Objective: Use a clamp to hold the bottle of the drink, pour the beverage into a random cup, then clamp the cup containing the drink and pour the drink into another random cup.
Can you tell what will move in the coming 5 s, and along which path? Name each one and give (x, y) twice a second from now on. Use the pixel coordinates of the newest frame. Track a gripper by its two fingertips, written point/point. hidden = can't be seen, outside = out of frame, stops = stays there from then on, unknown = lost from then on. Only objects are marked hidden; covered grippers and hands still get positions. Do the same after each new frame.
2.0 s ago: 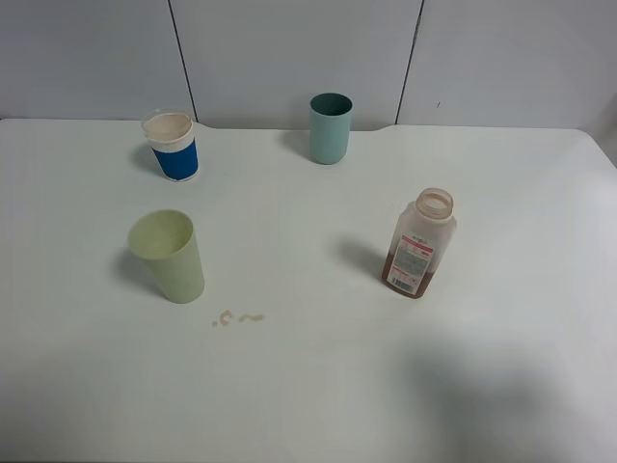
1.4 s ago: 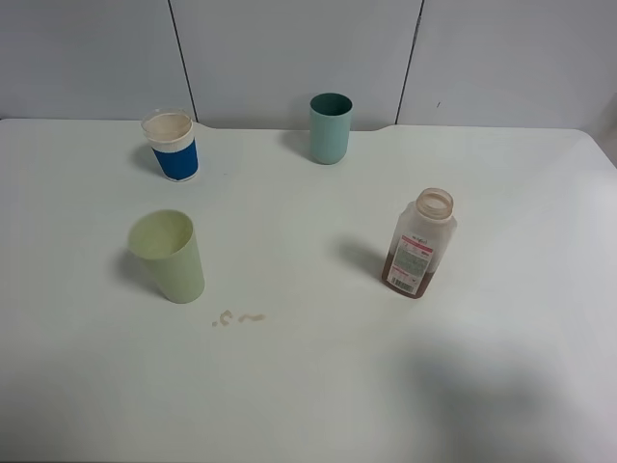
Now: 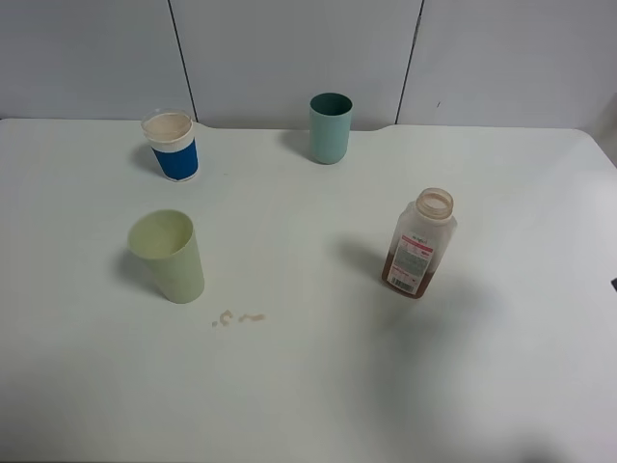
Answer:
black robot gripper: (611, 282)/(615, 280) (590, 284)/(601, 281) (568, 283)/(584, 280) (547, 269)/(569, 267) (526, 260)/(553, 259) (505, 274)/(534, 270) (482, 290)/(511, 283) (461, 294)/(493, 286) (446, 286)/(477, 277) (427, 256)/(465, 246) (426, 274)/(465, 263)

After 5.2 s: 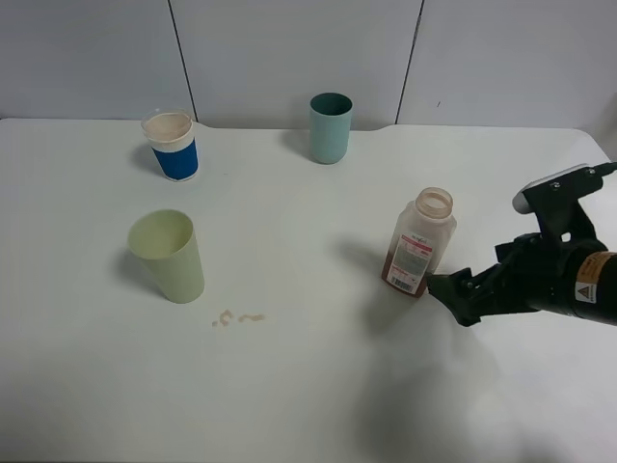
clear plastic drink bottle: (419, 244) (419, 244) (419, 244) (419, 244) (417, 241) (414, 238) (411, 236) (411, 231) (412, 216) (417, 215) (409, 198)
black robot gripper: (426, 280)/(466, 269) (427, 290)/(466, 281) (428, 301)/(467, 293) (414, 306)/(449, 287) (398, 297)/(438, 273) (382, 287)/(427, 259) (373, 275)/(419, 247) (386, 254)/(420, 240) (385, 240)/(418, 227) (388, 238)/(422, 225) (384, 223)/(418, 209)

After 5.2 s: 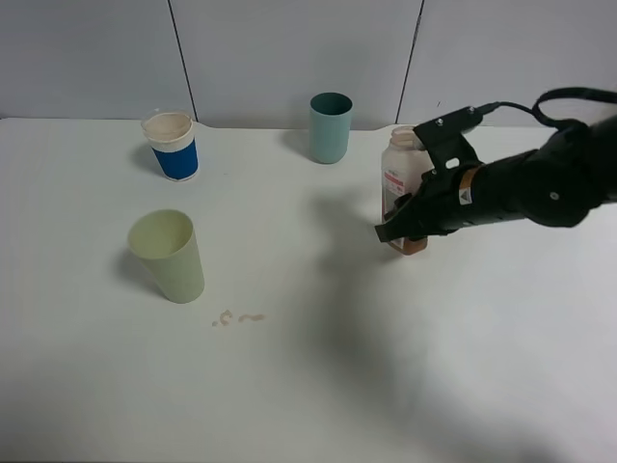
clear plastic drink bottle: (406, 191) (382, 152) (355, 132) (314, 136) (272, 144) (249, 174) (247, 179) (246, 184) (241, 188) (239, 184) (236, 180)
black robot gripper: (382, 217)/(416, 203) (362, 169)/(398, 159) (340, 145)/(376, 135) (300, 153)/(335, 138) (264, 164)/(292, 143) (248, 196)/(269, 170) (250, 202)/(267, 172) (252, 209)/(265, 174) (252, 213)/(261, 176) (253, 209)/(258, 172) (252, 205)/(254, 167)

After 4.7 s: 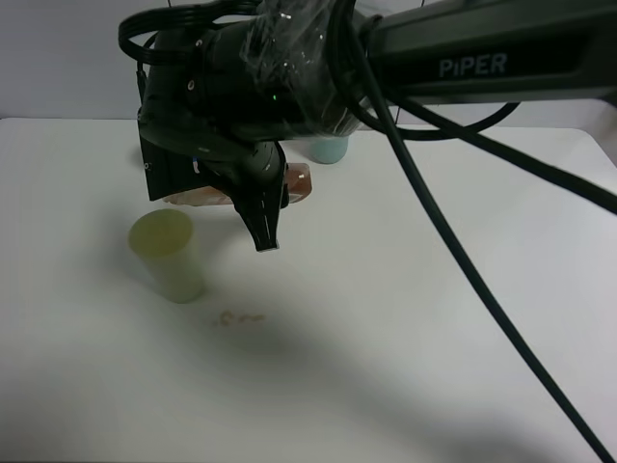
clear plastic drink bottle: (239, 182) (234, 179) (233, 176) (231, 176) (227, 182) (221, 175) (216, 171) (215, 169) stops
black robot gripper: (254, 207)/(257, 170) (252, 204)/(252, 166) (251, 201)/(250, 162) (250, 201)/(247, 162) (247, 207)/(243, 167) (243, 199)/(236, 161) (237, 193)/(230, 155) (238, 191)/(228, 153) (239, 188)/(226, 151) (241, 186)/(225, 150) (243, 184)/(225, 148)

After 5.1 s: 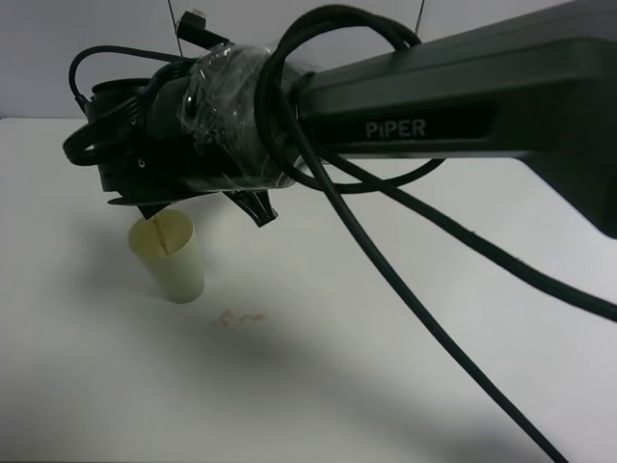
clear plastic drink bottle: (215, 165) (216, 164) (216, 161) (214, 157) (209, 154) (203, 150) (199, 147) (197, 143) (191, 129) (185, 111) (188, 120)
black robot gripper: (243, 183)/(225, 148) (244, 181)/(225, 146) (245, 178)/(224, 143) (244, 172)/(220, 138) (239, 165)/(213, 133) (234, 158)/(204, 128) (230, 151)/(197, 125) (228, 145)/(193, 121) (220, 126)/(182, 106) (212, 106)/(171, 87) (217, 117)/(177, 97)

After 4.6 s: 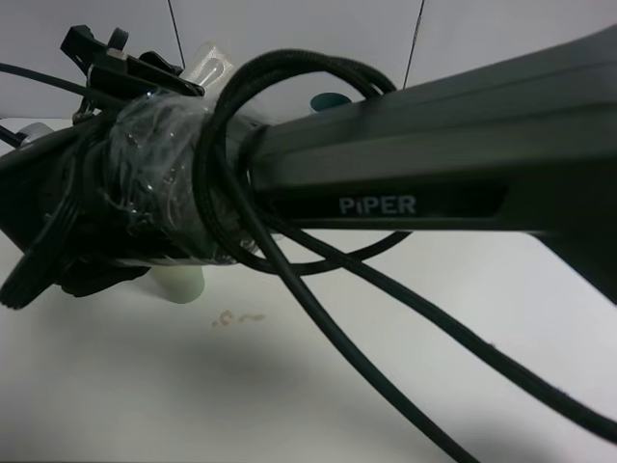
clear plastic drink bottle: (184, 109) (189, 122) (194, 135) (208, 124) (226, 117) (245, 133) (265, 148) (292, 158) (341, 170) (391, 173) (395, 156)
black robot gripper: (211, 103)/(170, 85) (218, 119)/(178, 98) (224, 134)/(187, 112) (230, 138)/(215, 108) (237, 142)/(246, 109) (246, 154)/(266, 128) (256, 166)/(286, 148) (280, 175)/(314, 158) (327, 189)/(363, 175) (375, 198)/(411, 184) (373, 185)/(409, 171)

